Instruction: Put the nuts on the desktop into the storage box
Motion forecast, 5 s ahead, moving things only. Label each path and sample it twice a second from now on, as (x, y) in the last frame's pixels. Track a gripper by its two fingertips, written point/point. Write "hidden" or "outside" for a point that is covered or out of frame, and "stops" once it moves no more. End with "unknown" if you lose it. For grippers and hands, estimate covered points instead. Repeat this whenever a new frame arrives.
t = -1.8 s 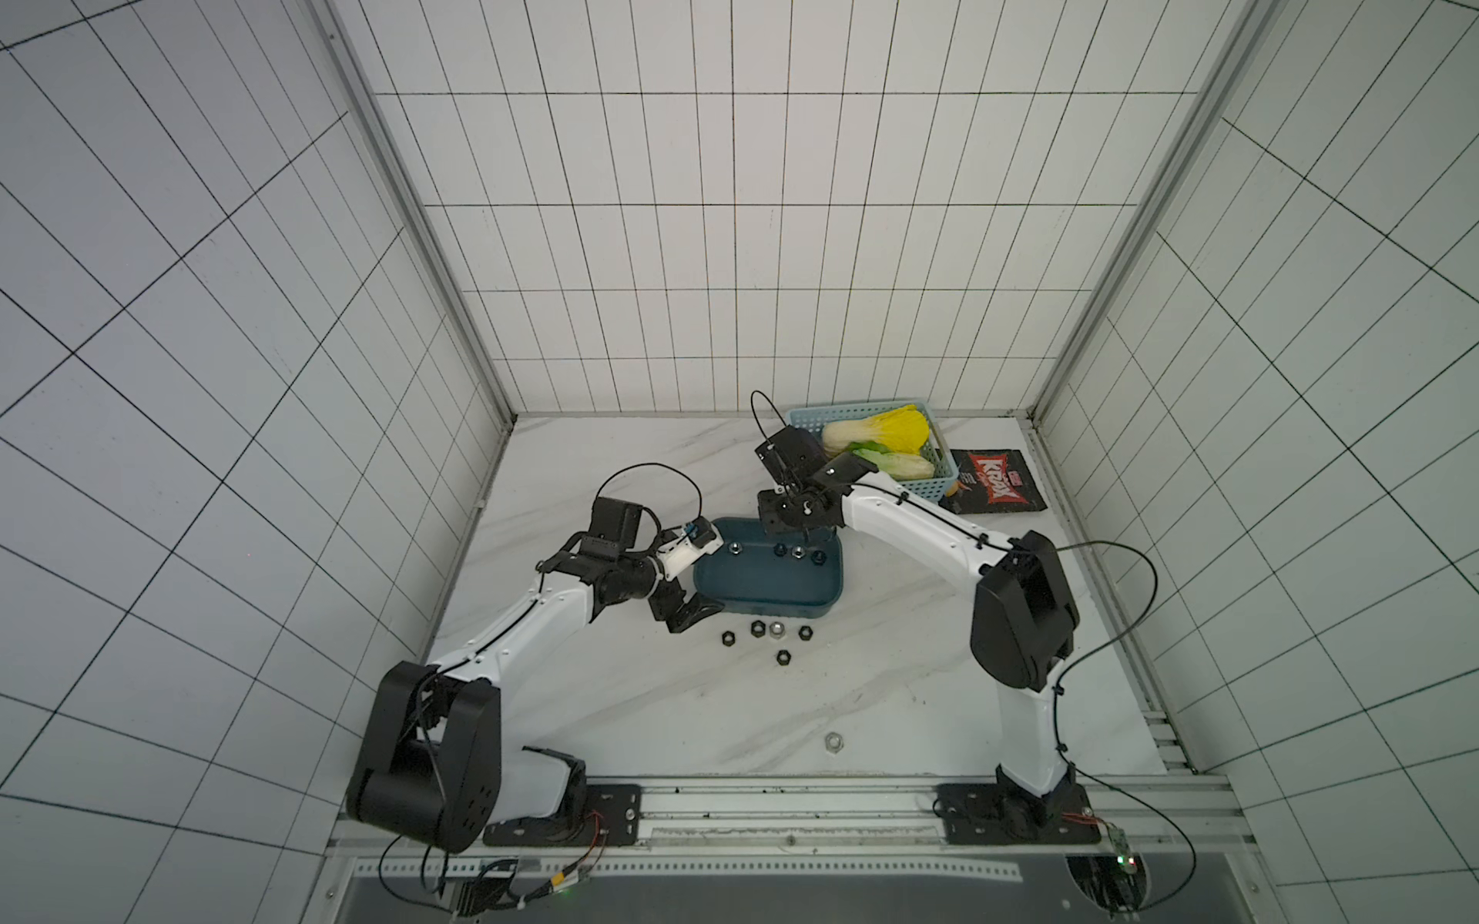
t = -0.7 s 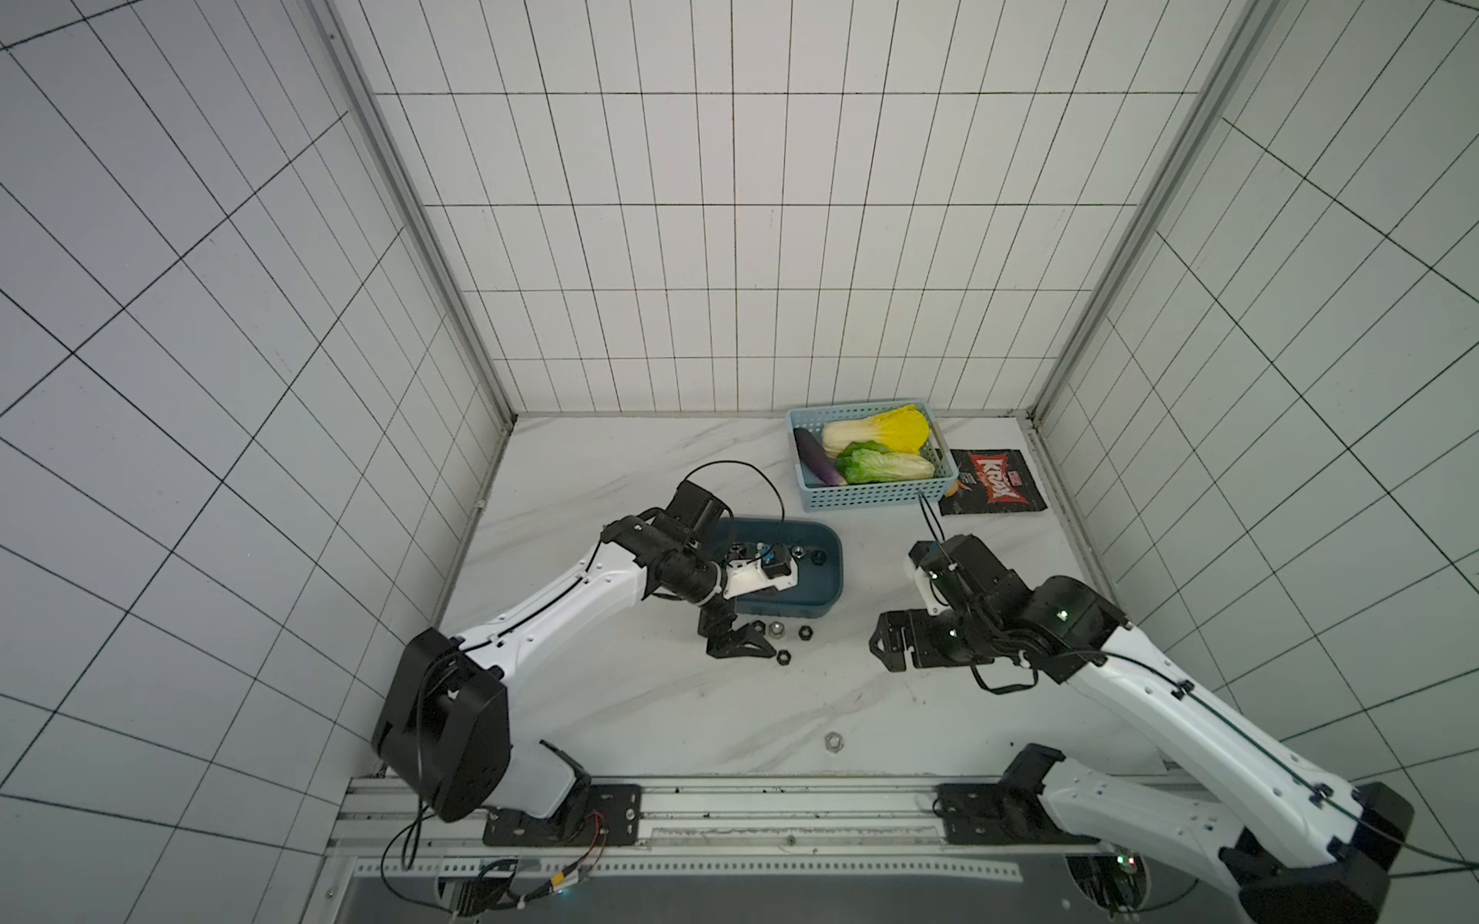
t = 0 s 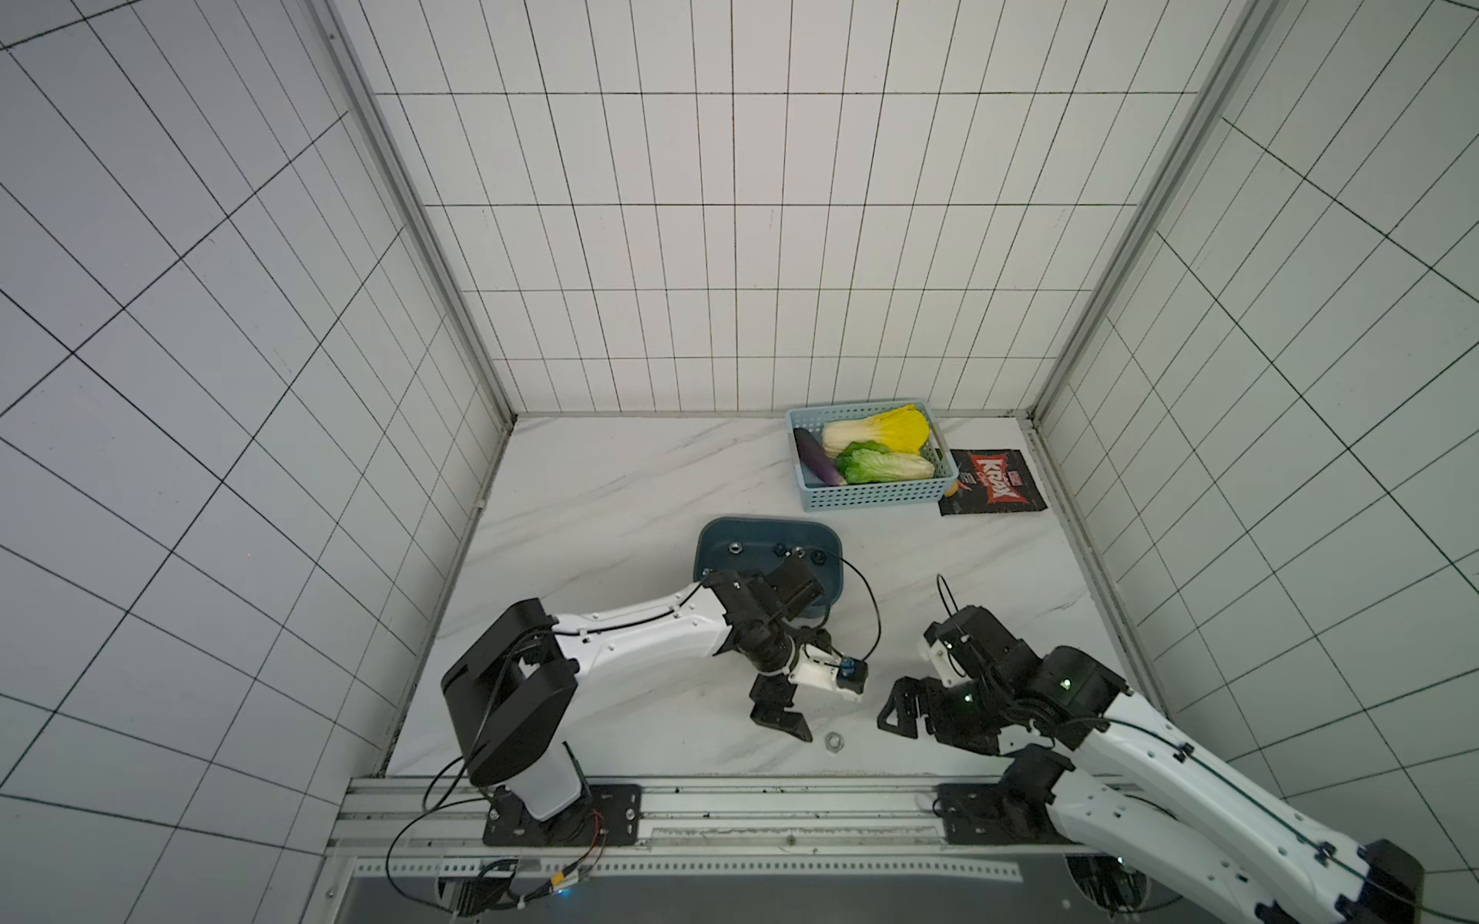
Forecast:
silver hex nut: (834, 742) (834, 742) hidden hidden hidden (823, 707) (817, 662) (805, 599) hidden hidden hidden
robot's left gripper: (829, 677)/(808, 738) (839, 709)/(821, 761) (832, 723)/(817, 763) (835, 725)/(824, 757) (838, 732)/(832, 749) (831, 723)/(827, 738) (820, 652)/(818, 667) (800, 591)/(801, 605) (777, 555)/(781, 568) (765, 540)/(770, 552) (760, 542)/(765, 553)
robot's right gripper: (879, 726)/(935, 739) (873, 731)/(927, 750) (881, 728)/(936, 748) (883, 725)/(938, 746) (892, 724)/(950, 747) (894, 721)/(950, 742) (885, 699)/(939, 712) (861, 628)/(914, 613) (852, 570)/(907, 540) (835, 562)/(889, 533) (829, 577)/(882, 551)

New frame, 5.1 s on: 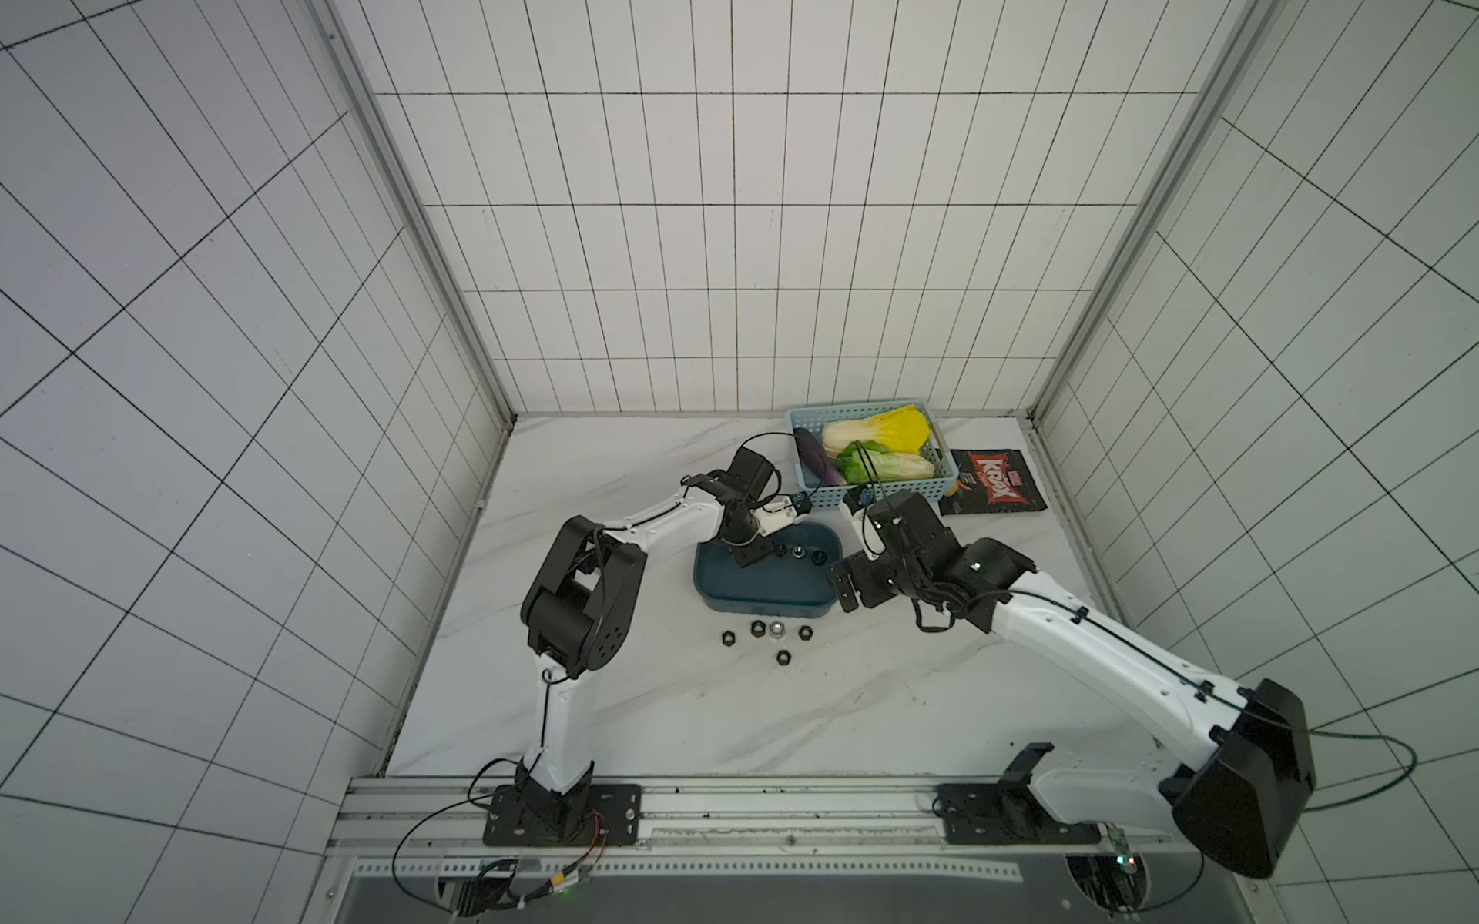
robot's left gripper: (759, 540)/(765, 551) (758, 544)/(763, 555) (759, 534)/(767, 553) (759, 534)/(769, 556) (735, 517)/(757, 558) (649, 524)/(686, 559) (619, 568)/(654, 598) (635, 609)/(659, 653) (638, 611)/(659, 661) (652, 622)/(667, 678) (653, 624)/(668, 679)
robot's right gripper: (828, 578)/(881, 552) (825, 580)/(879, 555) (828, 581)/(881, 556) (832, 588)/(885, 561) (855, 586)/(912, 561) (818, 605)/(867, 576) (753, 614)/(797, 585) (717, 628)/(754, 604) (708, 634)/(740, 613) (713, 644)/(739, 625) (720, 639)/(737, 628)

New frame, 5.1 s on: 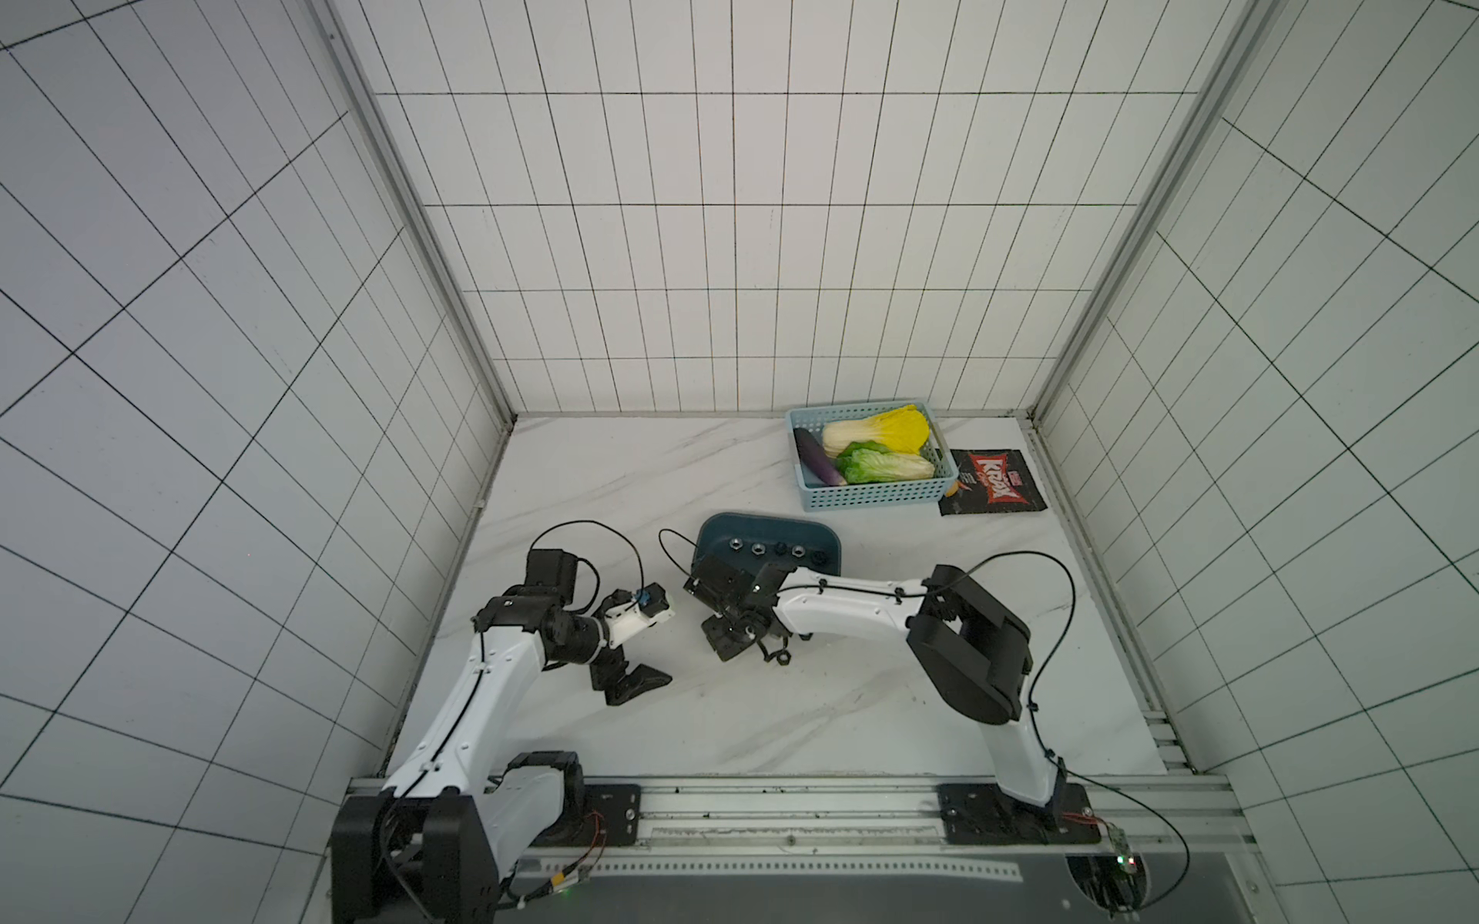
robot's left gripper: (654, 624)/(668, 680) (654, 624)/(668, 680) (654, 623)/(670, 677) (660, 566)/(682, 616) (686, 546)/(705, 595) (695, 547)/(714, 598) (701, 556)/(719, 606) (703, 557)/(720, 608) (702, 559)/(720, 609) (701, 560)/(718, 612) (734, 577)/(740, 635)
robot's right gripper: (722, 638)/(736, 629) (727, 641)/(738, 634) (720, 617)/(732, 610) (737, 586)/(749, 580) (763, 539)/(776, 534) (769, 550)/(781, 546) (766, 554)/(777, 550) (765, 561)/(776, 558) (759, 564)/(783, 557) (758, 544)/(797, 533) (800, 562)/(857, 547)

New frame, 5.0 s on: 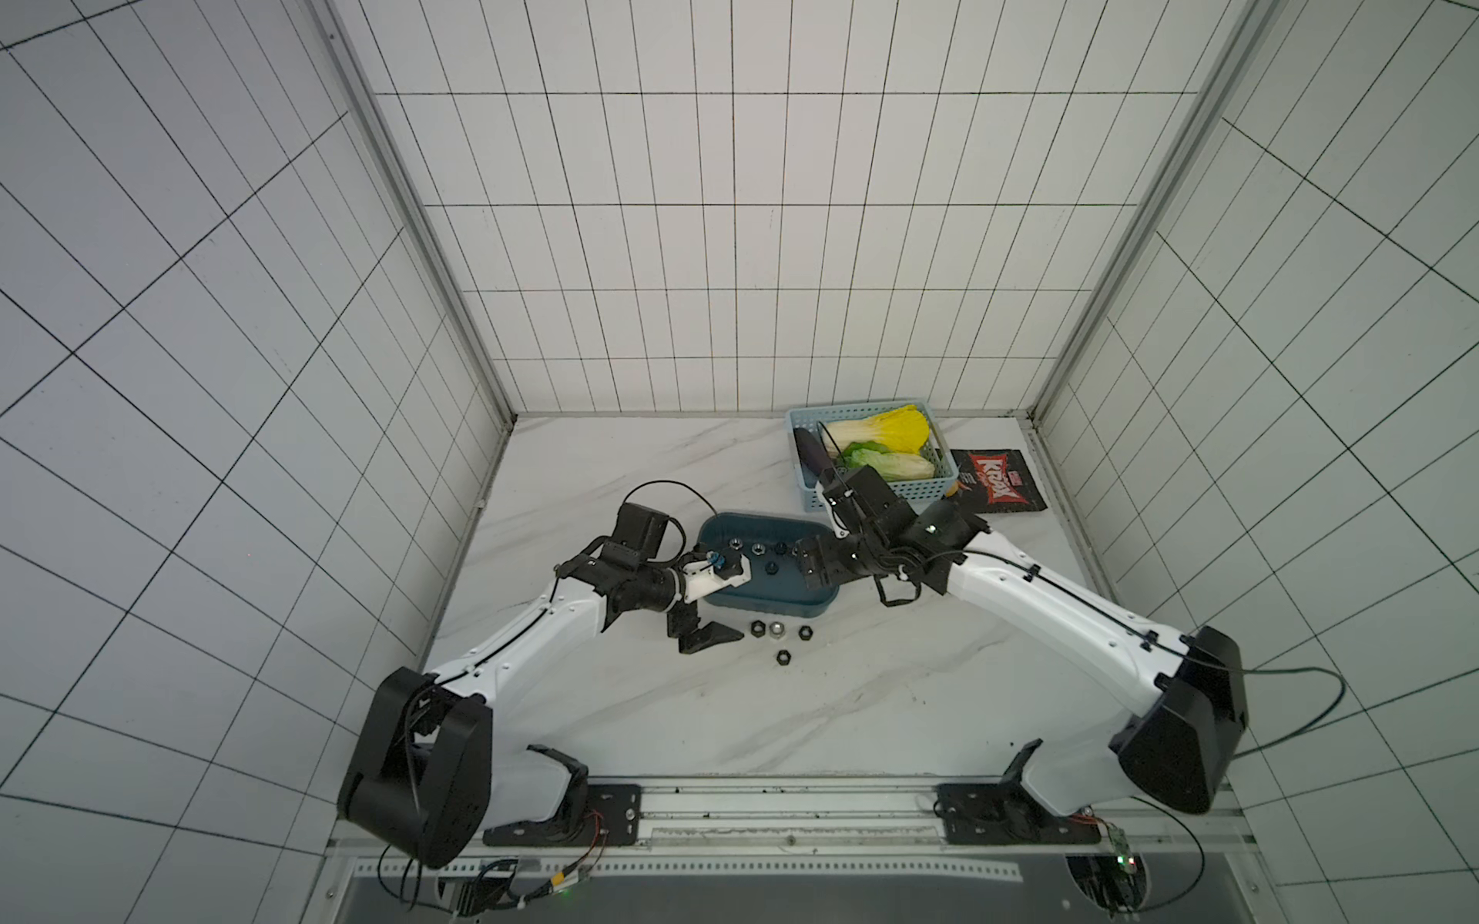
robot's left gripper: (734, 577)/(740, 635) (761, 627)/(752, 684) (776, 638)/(761, 691) (783, 652)/(768, 693) (786, 657)/(776, 685) (785, 658)/(782, 669) (784, 654)/(781, 665) (789, 614)/(787, 626) (759, 572)/(759, 583) (743, 543)/(745, 554) (733, 551)/(736, 560)
robot's right gripper: (800, 562)/(857, 547) (839, 648)/(890, 629) (846, 674)/(892, 651) (845, 682)/(892, 661) (851, 684)/(899, 663) (853, 685)/(901, 664) (849, 687)/(896, 663) (838, 687)/(871, 643) (811, 673)/(843, 627) (791, 611)/(840, 585) (782, 598)/(834, 575)

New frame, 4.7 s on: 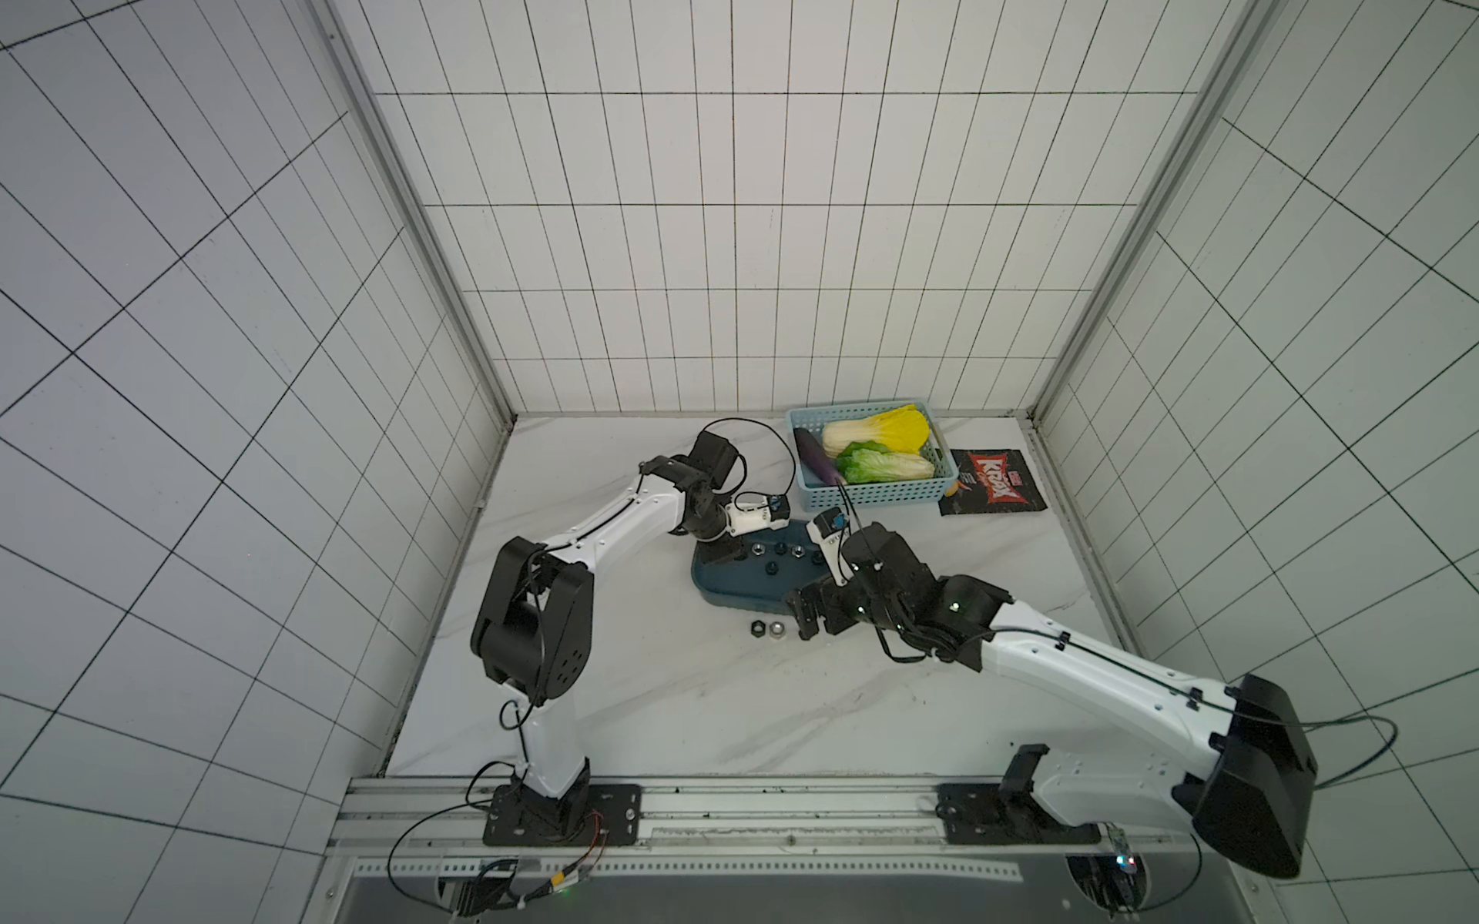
robot's left gripper: (740, 546)/(742, 556) (732, 551)/(735, 561) (730, 555)/(733, 564) (729, 547)/(736, 567) (729, 529)/(736, 551) (729, 529)/(739, 559) (711, 561)/(730, 612) (715, 609)/(722, 664) stops
robot's right gripper: (783, 599)/(834, 574) (780, 601)/(832, 579) (779, 602)/(831, 580) (781, 602)/(833, 581) (784, 603)/(836, 581) (798, 609)/(853, 592) (798, 641)/(848, 622) (801, 652)/(832, 638) (794, 636)/(812, 627) stops

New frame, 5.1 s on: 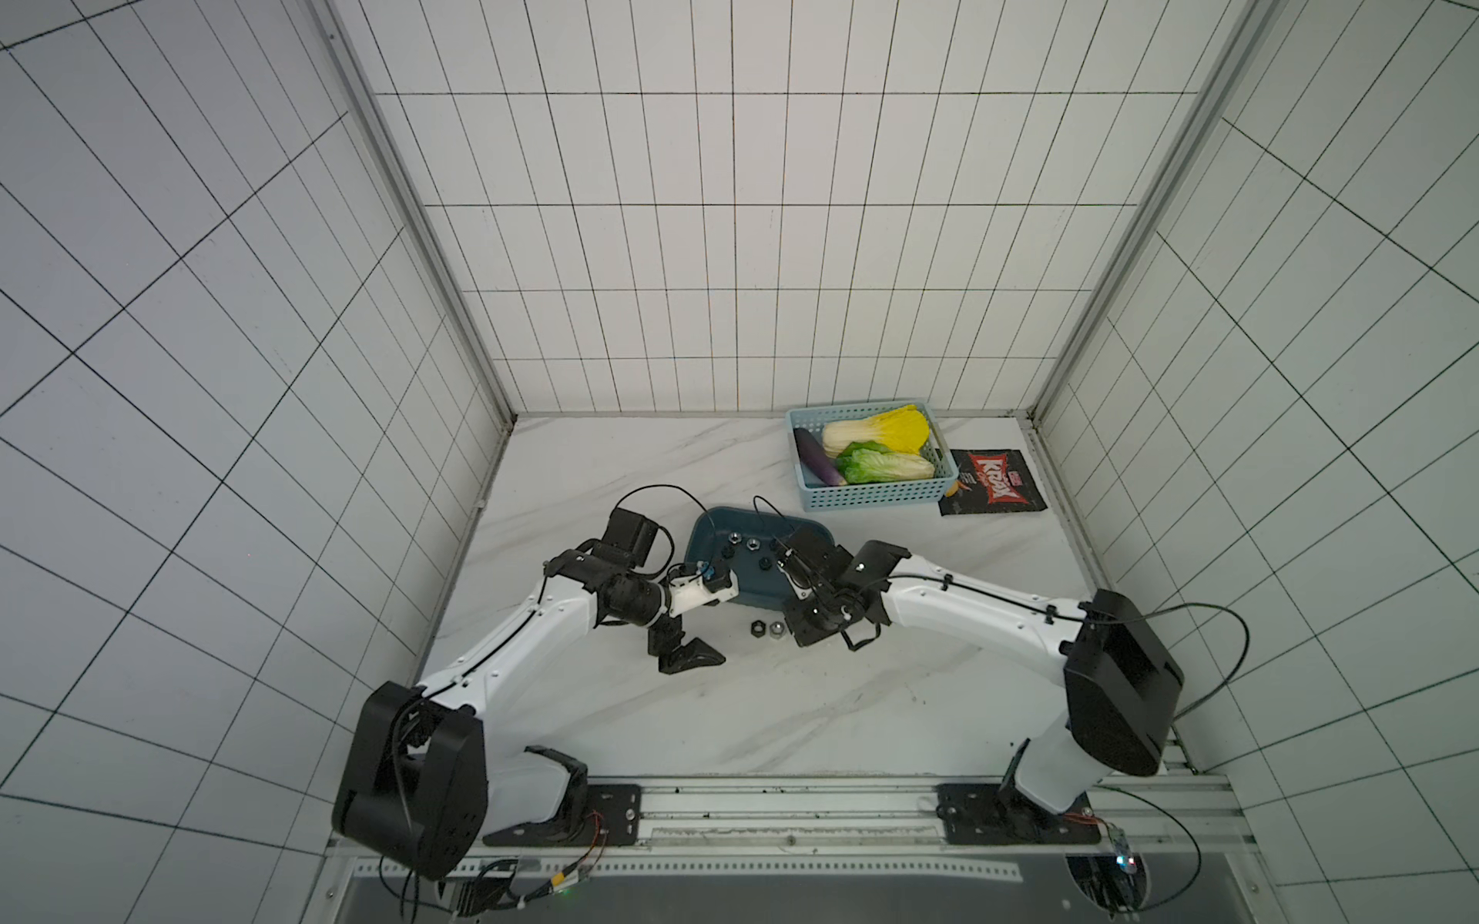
robot's left gripper: (716, 603)/(722, 660) (711, 548)/(720, 607) (706, 527)/(721, 580) (704, 533)/(719, 578) stops
robot's right gripper: (796, 628)/(807, 623) (778, 578)/(789, 573) (770, 552)/(782, 547) (761, 551)/(772, 547) (760, 555)/(770, 551) (761, 554)/(771, 550) (761, 550)/(771, 546) (765, 549)/(775, 545) (777, 556)/(787, 552) (781, 563)/(791, 560) (785, 563)/(801, 557)

